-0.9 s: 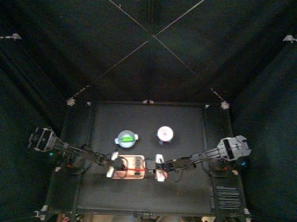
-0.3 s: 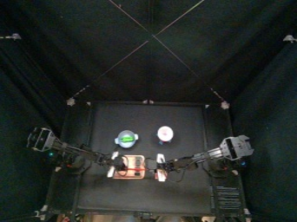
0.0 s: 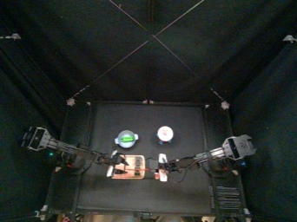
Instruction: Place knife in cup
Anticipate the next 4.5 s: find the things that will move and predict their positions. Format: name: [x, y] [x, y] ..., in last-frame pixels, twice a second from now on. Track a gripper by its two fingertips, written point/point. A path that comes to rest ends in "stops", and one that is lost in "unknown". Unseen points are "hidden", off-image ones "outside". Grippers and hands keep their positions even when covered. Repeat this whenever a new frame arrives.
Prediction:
red plastic knife: [139, 170] [144, 170] [149, 166] hidden hidden [171, 138] [170, 138] [167, 138] [164, 138] [163, 137]
robot's left gripper: [130, 164]/[127, 174] [130, 159]/[129, 168] [130, 157]/[129, 167] [127, 150]/[126, 160] stops
robot's right gripper: [151, 172]/[151, 170] [156, 172]/[156, 170] [161, 170]/[161, 168] [166, 162]/[167, 160] [174, 149]/[175, 147] [181, 139]/[182, 137] [180, 139]/[181, 137] [177, 140]/[179, 136] [174, 140]/[177, 133] [173, 141]/[177, 132]

